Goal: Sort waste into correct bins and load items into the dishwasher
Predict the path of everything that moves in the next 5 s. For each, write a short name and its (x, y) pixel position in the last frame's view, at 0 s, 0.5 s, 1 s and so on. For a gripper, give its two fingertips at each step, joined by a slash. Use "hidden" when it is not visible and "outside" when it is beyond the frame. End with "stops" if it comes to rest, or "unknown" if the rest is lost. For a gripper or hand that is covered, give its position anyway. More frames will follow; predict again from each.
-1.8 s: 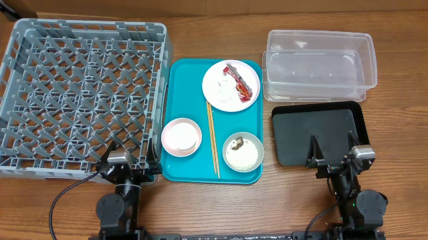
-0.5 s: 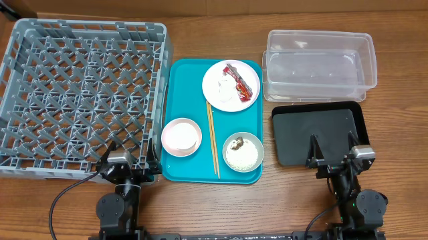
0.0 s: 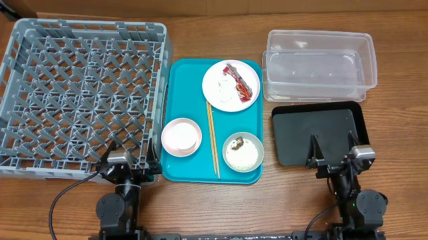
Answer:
crumpled white napkin: (225, 88) (225, 88) (225, 88) (225, 88) (225, 88) hidden hidden (237, 77) (282, 36) hidden hidden
robot's left gripper: (116, 142)/(151, 140) (117, 145)/(152, 142) (112, 136)/(148, 132) (112, 129)/(148, 124) (110, 134)/(145, 127) (94, 142)/(129, 129) (95, 144)/(129, 131) stops
robot's right gripper: (312, 139)/(348, 135) (311, 140)/(345, 139) (316, 127)/(352, 129) (313, 101)/(348, 106) (268, 88)/(301, 82) (222, 83)/(251, 73) (223, 97)/(241, 94) (235, 88)/(237, 88) (278, 57)/(301, 59) (234, 70)/(256, 63) (236, 95)/(250, 90)

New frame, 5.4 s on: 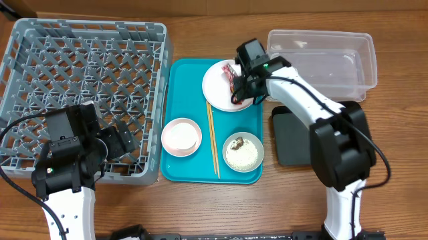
red wrapper: (233, 82) (279, 50) (314, 70) stops
grey bowl: (243, 152) (243, 152) (243, 152) (243, 152) (243, 152) (243, 152) (243, 156) (243, 157) (248, 146) (270, 124) (300, 112)
white rice: (242, 155) (242, 155) (242, 155) (242, 155) (242, 155) (242, 155) (243, 158) (243, 160) (248, 149) (271, 128) (304, 122)
brown food scrap: (238, 143) (238, 143) (238, 143) (238, 143) hidden hidden hidden hidden hidden hidden (308, 117)
robot's right gripper: (246, 95)/(246, 95) (306, 54)/(311, 56) (297, 64)/(329, 76) (282, 104)/(316, 109) (232, 147)/(255, 140) (219, 171)/(235, 163) (226, 172)/(232, 169) (229, 170)/(230, 170) (228, 158)/(228, 158) (263, 117)/(263, 117) (294, 110)/(295, 110)

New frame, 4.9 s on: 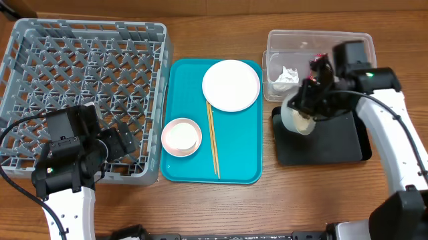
grey bowl: (298, 113) (310, 112) (314, 111) (315, 111) (310, 110) (299, 109) (270, 105) (241, 125) (236, 128) stops
white rice: (302, 118) (313, 138) (317, 140) stops
brown food scrap: (304, 114) (321, 130) (328, 133) stops
white cup: (183, 136) (183, 136) (183, 136) (183, 136) (183, 136) (183, 136) (183, 136) (183, 136) (183, 136) (185, 137) (191, 131)
robot's left gripper: (96, 148)/(130, 134) (96, 148)/(130, 134) (96, 148)/(130, 134) (96, 148)/(130, 134) (96, 148)/(130, 134) (96, 148)/(130, 134) (96, 148)/(130, 134) (96, 148)/(130, 134) (96, 147)/(131, 134) (104, 143)/(138, 130) (111, 140)/(141, 129)
robot's right gripper: (290, 110)/(290, 110) (318, 106)/(318, 107) (328, 102)/(328, 102) (329, 99)/(329, 99) (327, 97)/(327, 97) (308, 100)/(308, 100) (260, 107)/(260, 107) (228, 134)/(228, 134) (218, 130)/(228, 126) (196, 140)/(206, 135) (206, 137)/(206, 137)

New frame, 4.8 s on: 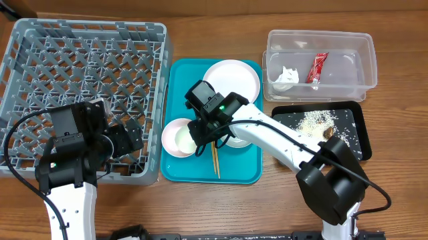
white cup: (188, 139) (196, 118) (203, 97) (209, 80) (208, 80) (207, 81) (181, 88) (148, 97) (115, 106) (88, 110) (96, 119)
robot's left gripper: (108, 142)/(140, 130) (128, 122)/(159, 117) (177, 79)/(197, 90) (210, 79)/(217, 100) (216, 82)/(221, 100) (213, 80)/(217, 99) (210, 82)/(214, 96) (196, 81)/(203, 90) (119, 118)/(133, 109) (82, 127)/(99, 115) (90, 131)/(106, 120)
robot's right gripper: (201, 140)/(203, 139) (219, 101)/(219, 101) (231, 88)/(231, 88) (225, 90)/(225, 90) (224, 91)/(224, 91) (224, 91)/(224, 92) (225, 91)/(225, 91) (231, 91)/(239, 95) (299, 98)/(313, 102) (315, 101)/(329, 105) (315, 101)/(330, 105)

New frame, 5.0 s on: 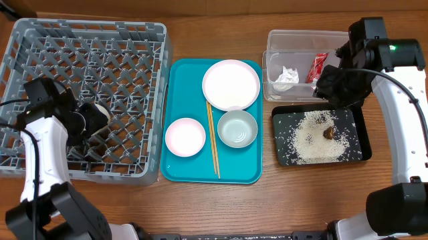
pink bowl: (185, 137) (185, 137) (185, 137) (185, 137) (185, 137) (184, 137) (182, 136) (170, 116) (146, 81) (134, 72) (122, 81)
robot's left gripper: (90, 131)/(106, 120) (87, 131)/(114, 112) (127, 95)/(161, 90) (186, 118)/(215, 125) (197, 141)/(207, 144) (200, 142)/(205, 143) (202, 144)/(202, 144) (202, 118)/(202, 119) (155, 77)/(156, 77) (135, 69)/(135, 69) (116, 85)/(118, 79)
robot's right gripper: (315, 101)/(330, 105) (315, 103)/(330, 107) (334, 102)/(355, 110) (337, 102)/(359, 111) (337, 102)/(359, 111) (337, 104)/(359, 113) stops

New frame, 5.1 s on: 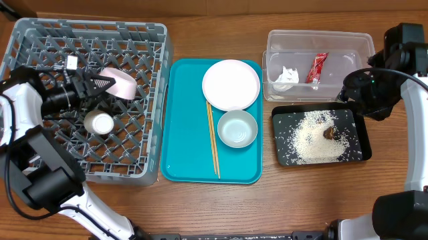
grey bowl: (237, 129) (237, 129) (237, 129) (237, 129) (237, 129) hidden (146, 42) (148, 45) (136, 47) (124, 51) (114, 55)
wooden chopstick: (211, 137) (211, 137) (211, 137) (211, 137) (211, 137) (178, 137) (171, 137) stops
wooden chopstick: (215, 141) (215, 141) (215, 141) (215, 141) (215, 141) (185, 140) (179, 140) stops
robot's left gripper: (111, 90)/(115, 80) (89, 86)/(106, 76) (169, 78)/(198, 86) (232, 117)/(254, 134) (239, 143)/(244, 147) (240, 122)/(240, 122) (161, 46)/(161, 46) (150, 43)/(150, 43) (134, 48)/(134, 48) (123, 58)/(128, 54) (114, 67)/(124, 56)

